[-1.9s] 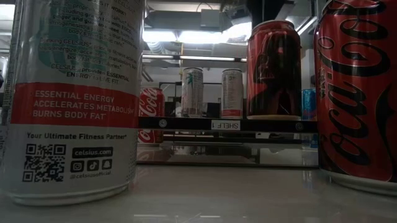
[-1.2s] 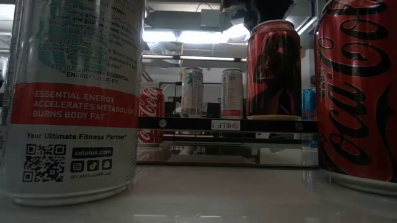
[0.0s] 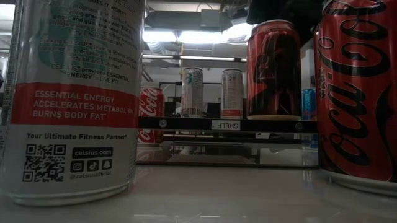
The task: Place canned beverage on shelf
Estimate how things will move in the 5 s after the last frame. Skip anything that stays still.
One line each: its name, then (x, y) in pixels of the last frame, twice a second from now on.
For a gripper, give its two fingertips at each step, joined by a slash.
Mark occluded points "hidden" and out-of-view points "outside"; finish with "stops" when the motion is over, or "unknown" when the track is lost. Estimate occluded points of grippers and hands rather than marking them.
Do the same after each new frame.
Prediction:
right gripper: (282, 40)/(304, 43) (285, 43)/(304, 45) (282, 53)/(301, 58) (289, 53)/(308, 59) (297, 53)/(315, 59) (289, 22)/(310, 19) outside outside outside outside (344, 15)/(366, 9)

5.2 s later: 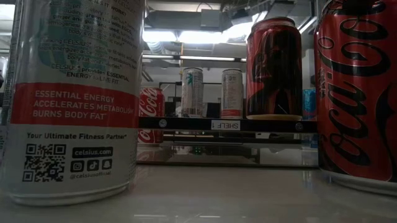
red and black Coca-Cola can: (363, 92) (372, 67) (380, 43) (388, 19) hidden hidden hidden (238, 2) (246, 27) (245, 55) (244, 82)
right gripper: (344, 15)/(366, 9) outside outside outside outside outside outside outside (232, 3)/(270, 6) (232, 29)/(268, 33) (231, 56)/(265, 59)

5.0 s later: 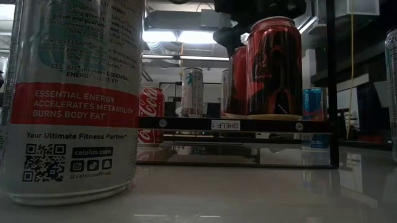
left gripper: outside (149, 26)/(155, 20) (161, 33)/(167, 28) (182, 45)/(189, 40) (203, 62)/(211, 54) (213, 73)/(220, 67) (217, 70)/(224, 62) (219, 69)/(226, 61) (221, 65)/(228, 57) (221, 63)/(228, 55) (213, 66)/(220, 60)
right gripper: (231, 56)/(265, 59) (226, 61)/(271, 61) (228, 44)/(277, 39) (234, 17)/(282, 7) outside (255, 23)/(298, 30) (259, 26)/(297, 30) (260, 26)/(297, 30) (261, 27)/(297, 30) (263, 28)/(297, 30) (267, 28)/(293, 30)

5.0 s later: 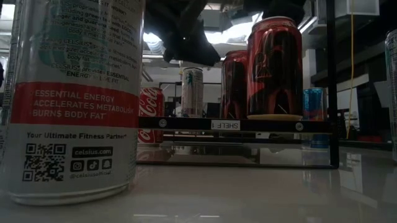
red and black Coca-Cola can: (241, 85) (241, 85) (242, 83) (243, 81) (245, 79) stops
left gripper: (213, 66)/(220, 59) (214, 76)/(221, 69) (217, 72)/(224, 65) (220, 68)/(227, 60) (224, 64)/(231, 55) (222, 64)/(229, 54) (221, 64)/(228, 54) (218, 61)/(225, 52) (210, 42)/(217, 34) (202, 22)/(209, 17) outside
right gripper: (267, 28)/(293, 30) (264, 26)/(289, 28) (267, 29)/(292, 29) (270, 31)/(295, 31) (273, 34)/(299, 32) (273, 36)/(299, 35) (273, 38)/(298, 38) (273, 39)/(298, 39) (271, 31)/(296, 31) (270, 24)/(295, 24) (270, 17)/(292, 16)

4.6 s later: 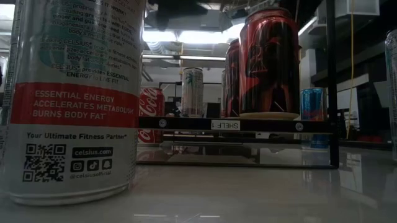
red Coca-Cola can with white lettering: (149, 116) (149, 116) (149, 116) (149, 116) (149, 116) (149, 116) (149, 116) (149, 116) (149, 116) (148, 113) (147, 99)
left gripper: (200, 17)/(207, 12) outside outside outside outside outside (126, 56)/(154, 54) (122, 90)/(151, 90) (125, 107)/(152, 108) (127, 102)/(153, 102) (128, 84)/(156, 83)
right gripper: (270, 22)/(295, 22) (270, 16)/(292, 14) (270, 10)/(289, 7) (269, 9)/(286, 6) (267, 8)/(283, 5) outside outside outside outside outside outside

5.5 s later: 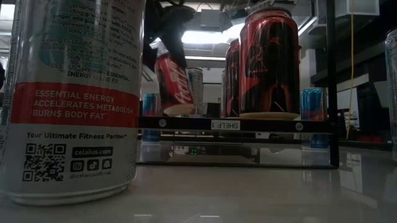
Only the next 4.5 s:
red Coca-Cola can with white lettering: (174, 85) (186, 91) (187, 90) (188, 90) (190, 90) stops
left gripper: (153, 71)/(185, 68) (166, 78)/(198, 75) (167, 78)/(199, 75) (168, 77)/(200, 73) (172, 74)/(206, 66) (184, 63)/(214, 50) (194, 51)/(214, 34) (182, 62)/(200, 49) (171, 73)/(187, 63) (164, 80)/(177, 72)

